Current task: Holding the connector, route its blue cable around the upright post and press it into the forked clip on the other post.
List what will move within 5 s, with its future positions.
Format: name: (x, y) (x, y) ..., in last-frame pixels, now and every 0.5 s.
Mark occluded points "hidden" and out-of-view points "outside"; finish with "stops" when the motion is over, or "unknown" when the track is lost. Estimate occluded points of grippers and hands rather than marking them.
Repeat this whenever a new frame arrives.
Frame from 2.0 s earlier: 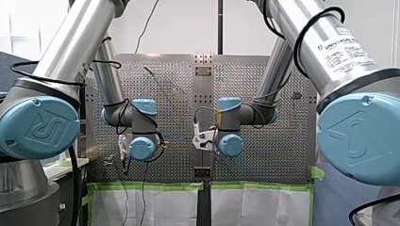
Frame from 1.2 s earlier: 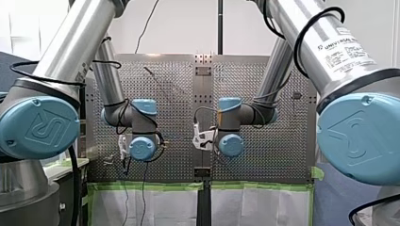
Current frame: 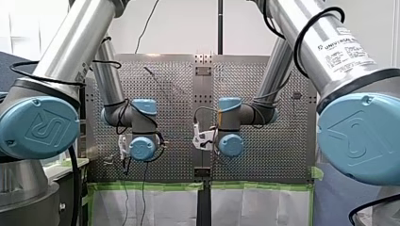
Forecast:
blue cable with connector: (150, 167) (150, 167) (150, 167) (150, 167) (150, 167) (150, 167) (150, 167) (150, 167) (150, 166) (149, 163) (147, 159)
robot's left gripper: (157, 138) (157, 138) (157, 138) (157, 138) (157, 138) (157, 138) (157, 138) (157, 138) (155, 129) (154, 127) (151, 120)
robot's right gripper: (214, 133) (214, 133) (214, 133) (214, 133) (214, 133) (214, 133) (214, 133) (214, 133) (222, 138) (225, 154) (221, 141)

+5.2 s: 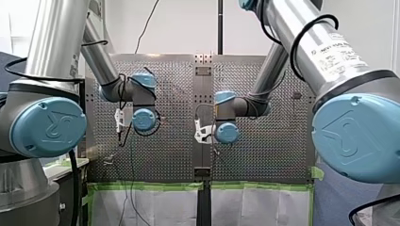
blue cable with connector: (147, 157) (147, 149) (146, 134) (144, 124) (143, 121) (141, 123) (142, 128) (143, 131) (145, 134) (148, 137) (151, 142)
robot's left gripper: (150, 115) (148, 95) (143, 69) (133, 42) (130, 45) (123, 55) (131, 65) (135, 78) (138, 84) (140, 85) (139, 88)
robot's right gripper: (216, 132) (208, 107) (204, 77) (199, 51) (198, 46) (195, 57) (196, 65) (196, 71) (197, 87) (200, 102) (201, 125)

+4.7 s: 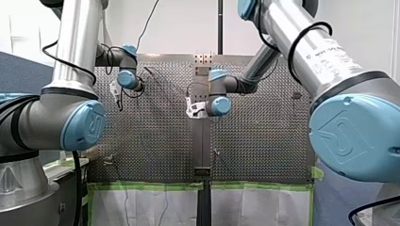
blue cable with connector: (149, 139) (152, 144) (157, 144) (158, 144) (160, 143) (161, 142) (161, 140) (161, 139) stops
robot's left gripper: (139, 87) (140, 92) (141, 93) (141, 93) (141, 93) (141, 93) (140, 93) (139, 94) (139, 94) (141, 97) (138, 93)
robot's right gripper: (200, 111) (202, 134) (204, 148) (212, 167) (226, 189) (230, 183) (231, 167) (234, 162) (244, 161) (250, 161) (250, 160)

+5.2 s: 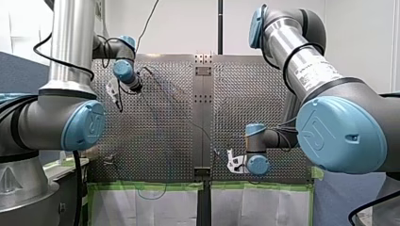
robot's left gripper: (137, 88) (130, 82) (122, 68) (126, 41) (136, 47) (131, 53) (129, 55) (130, 55) (136, 52) (152, 54) (166, 59)

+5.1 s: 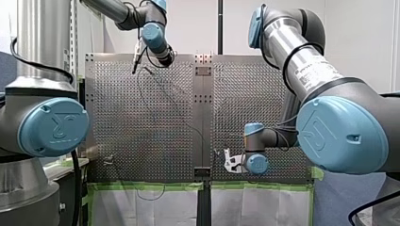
robot's left gripper: (168, 62) (158, 66) (159, 70) (156, 69) (155, 70) (153, 58) (155, 54) (155, 59) (158, 73) (158, 78) (161, 81)

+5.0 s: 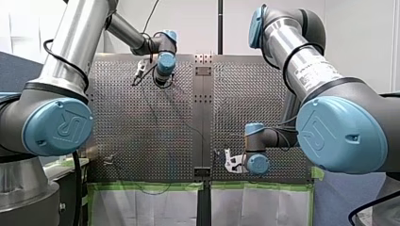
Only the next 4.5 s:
robot's left gripper: (161, 81) (164, 101) (168, 110) (172, 121) (177, 132) (183, 143) (186, 148) (193, 155) (196, 158) (199, 160)
robot's right gripper: (246, 160) (246, 160) (245, 160) (243, 160) (241, 160) (240, 160) (239, 160) (238, 160) (237, 160) (235, 161)

